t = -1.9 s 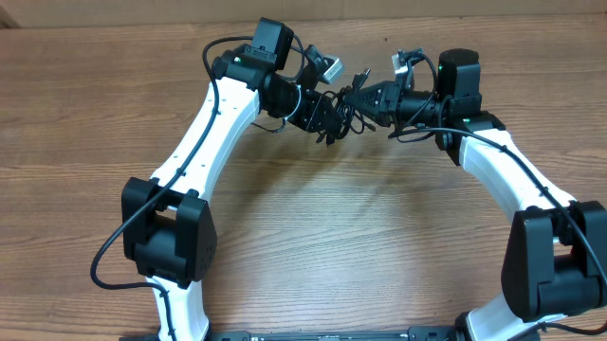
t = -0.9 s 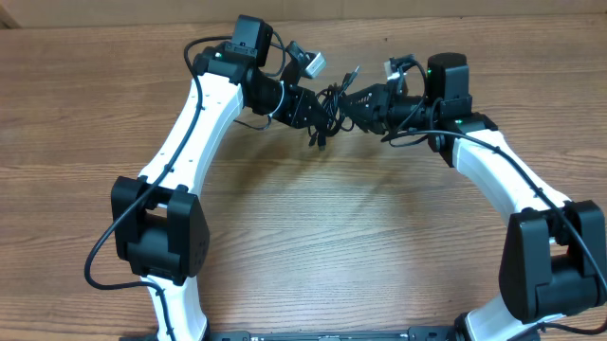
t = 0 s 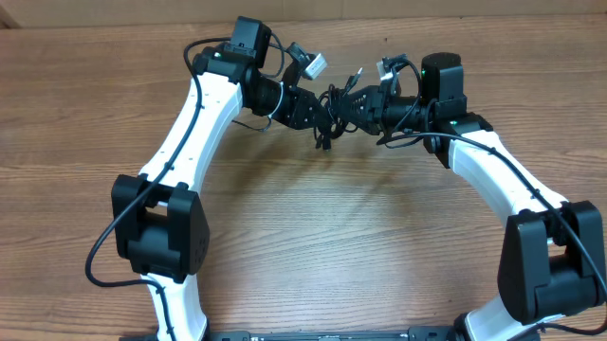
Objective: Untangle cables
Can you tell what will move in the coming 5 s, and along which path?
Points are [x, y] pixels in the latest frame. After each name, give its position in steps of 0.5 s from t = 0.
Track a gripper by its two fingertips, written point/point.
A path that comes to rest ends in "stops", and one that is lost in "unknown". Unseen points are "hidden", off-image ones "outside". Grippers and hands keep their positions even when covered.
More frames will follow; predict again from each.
tangled black cables: [336, 112] [336, 113] [336, 120] [323, 126] [265, 133] [262, 132] [304, 123] [322, 118] [332, 115] [343, 112] [346, 114]
robot's left gripper: [331, 120]/[331, 120] [332, 120]/[332, 120] [324, 133]/[325, 133] [297, 142]/[297, 142] [268, 136]/[269, 136] [260, 130]/[261, 130] [299, 123]/[299, 123] [313, 118]/[313, 118] [320, 113]/[320, 113] [329, 113]/[329, 113] [335, 120]/[335, 121]
robot's right gripper: [333, 107]/[337, 112] [332, 106]/[333, 107] [334, 108]/[334, 108] [345, 104]/[345, 104] [351, 107]/[351, 107] [358, 103]/[363, 107] [359, 101]/[370, 109] [355, 95]/[363, 106] [355, 95]/[361, 104] [356, 88]/[362, 96] [360, 95]/[360, 95]

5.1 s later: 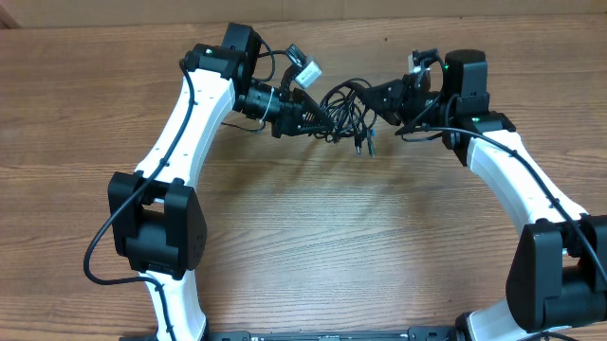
tangled black cables: [346, 115] [331, 125] [324, 123] [325, 118] [323, 121] [314, 130] [321, 138] [328, 146] stops
robot's left gripper: [331, 124]/[331, 124] [287, 128]/[287, 128] [267, 126]/[267, 126] [278, 109]/[278, 109] [279, 112]/[279, 112] [250, 122]/[252, 122] [248, 123]/[280, 107] [296, 124]/[310, 115] [303, 139]/[316, 131] [309, 151]/[309, 150] [278, 161]/[301, 153]
robot's right gripper: [362, 98]/[362, 98] [376, 109]/[376, 109] [374, 115]/[374, 115] [381, 117]/[381, 117] [380, 123]/[380, 123] [361, 128]/[362, 128] [357, 126]/[357, 126] [356, 126]/[356, 126] [348, 129]/[348, 129] [352, 128]/[352, 128] [356, 126]/[356, 127]

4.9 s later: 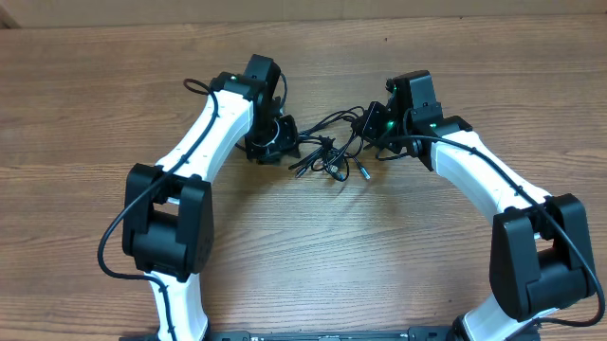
tangled black cables: [329, 149] [330, 153] [330, 155] [330, 155] [329, 156] [319, 150] [298, 142] [286, 151] stops
robot's left gripper: [280, 161]/[301, 154] [303, 140]/[308, 138] [313, 150]/[330, 143] [314, 153]/[331, 143] [329, 164]/[331, 162] [307, 153]/[307, 153] [261, 146]/[261, 146] [242, 147]/[244, 146] [234, 149]/[253, 144] [245, 144]/[273, 137] [269, 141]/[296, 134]
robot's right gripper: [356, 127]/[356, 127] [354, 125]/[358, 127] [356, 126]/[356, 126] [356, 126]/[356, 127] [356, 127]/[356, 127] [364, 127]/[364, 127] [372, 127]/[372, 127] [373, 127]/[378, 129] [368, 126]/[379, 131] stops

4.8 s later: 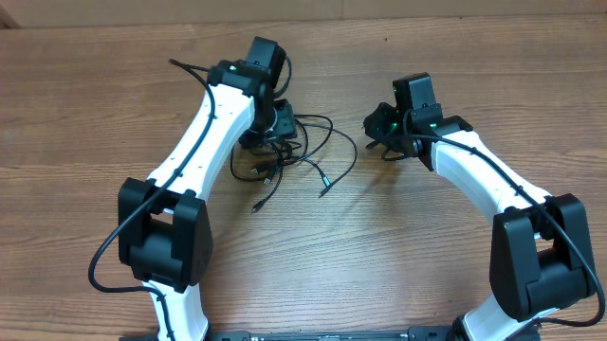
tangled black cables: [285, 154] [290, 154] [294, 153] [302, 147] [303, 144] [306, 150] [308, 153] [311, 156] [311, 161] [307, 173] [278, 188]
robot's left gripper: [262, 141]/[289, 134] [271, 140]/[296, 132] [287, 139]/[287, 139] [303, 117]/[303, 117] [302, 115]/[303, 115] [316, 118]/[316, 118] [294, 128]/[324, 102] [285, 122]/[310, 102] [290, 129]/[306, 116] [282, 134]/[283, 134] [245, 140]/[253, 135]
robot's right gripper: [368, 124]/[379, 130] [367, 122]/[378, 128] [365, 120]/[370, 123] [333, 117]/[345, 120] [321, 129]/[330, 126] [305, 140]/[312, 134] [311, 137]/[311, 137] [308, 136]/[308, 136] [308, 135]/[308, 135] [313, 124]/[313, 124] [349, 100]/[349, 100]

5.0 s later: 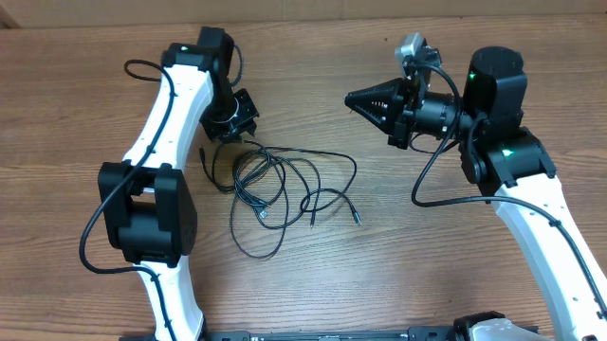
tangled black cables: [276, 189] [276, 189] [277, 189] [279, 186] [285, 176] [291, 161] [298, 148] [295, 157] [285, 171] stops
robot's left gripper: [244, 140]/[254, 135] [235, 143]/[258, 134] [255, 144]/[281, 139] [256, 160]/[280, 155] [270, 163]/[271, 163] [269, 114]/[269, 114] [281, 110]/[281, 110] [292, 114]/[297, 109] [268, 130]/[285, 118] [244, 138]/[265, 129] [253, 149]/[278, 144]
robot's right gripper: [349, 100]/[349, 100] [326, 117]/[331, 109] [327, 114]/[335, 106] [329, 113]/[338, 104] [330, 112]/[340, 103] [333, 110]/[338, 106] [304, 131]/[314, 122] [295, 133]/[305, 126] [305, 130]/[314, 126] [320, 129]/[334, 127] [335, 129]/[351, 128]

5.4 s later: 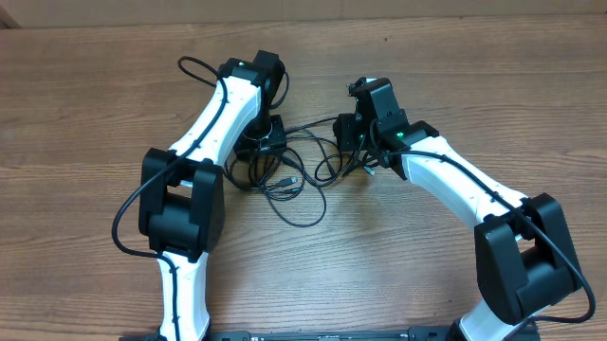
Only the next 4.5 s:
tangled black cables: [288, 170] [288, 170] [295, 150] [300, 135] [302, 137] [303, 139] [315, 134] [309, 139] [303, 132] [300, 128]
robot's left gripper: [251, 160]/[273, 155] [248, 160]/[260, 157] [259, 155]/[259, 155] [287, 103]/[287, 103] [295, 107]/[295, 107] [304, 95]/[304, 95] [317, 82]/[317, 82] [301, 70]/[301, 70] [272, 58]/[272, 57] [273, 75]/[273, 75]
robot's right gripper: [337, 129]/[353, 128] [337, 129]/[354, 128] [334, 129]/[352, 128] [302, 131]/[320, 128] [293, 131]/[309, 126] [295, 136]/[310, 132] [293, 138]/[308, 135] [299, 148]/[308, 147] [315, 149]/[332, 148] [298, 114]/[319, 106]

